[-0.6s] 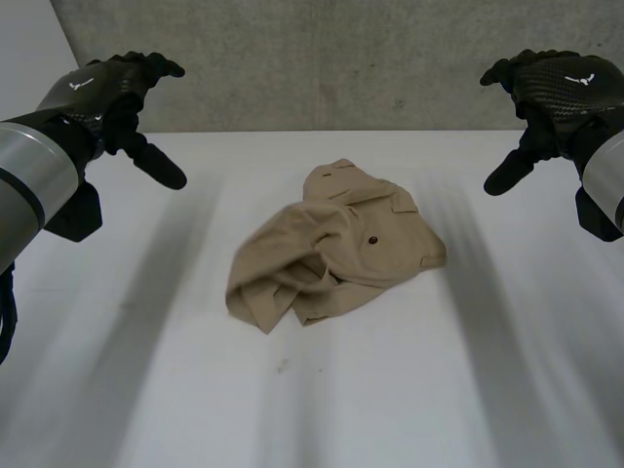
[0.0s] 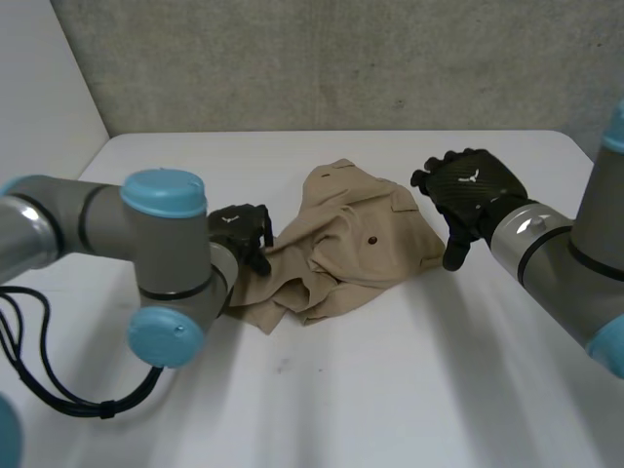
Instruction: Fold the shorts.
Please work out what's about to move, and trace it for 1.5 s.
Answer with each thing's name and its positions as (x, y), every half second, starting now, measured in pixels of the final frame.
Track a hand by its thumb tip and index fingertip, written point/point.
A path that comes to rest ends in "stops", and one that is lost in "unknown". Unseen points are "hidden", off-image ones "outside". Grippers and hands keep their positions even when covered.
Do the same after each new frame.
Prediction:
tan shorts: (335, 248) (310, 246) (289, 245) (278, 240)
left robot hand: (266, 270)/(269, 243) (256, 206)/(263, 191) (249, 162)/(258, 149) (243, 154)/(249, 144)
right robot hand: (449, 265)/(413, 182) (413, 284)/(388, 206) (375, 307)/(364, 235) (385, 252)/(378, 210)

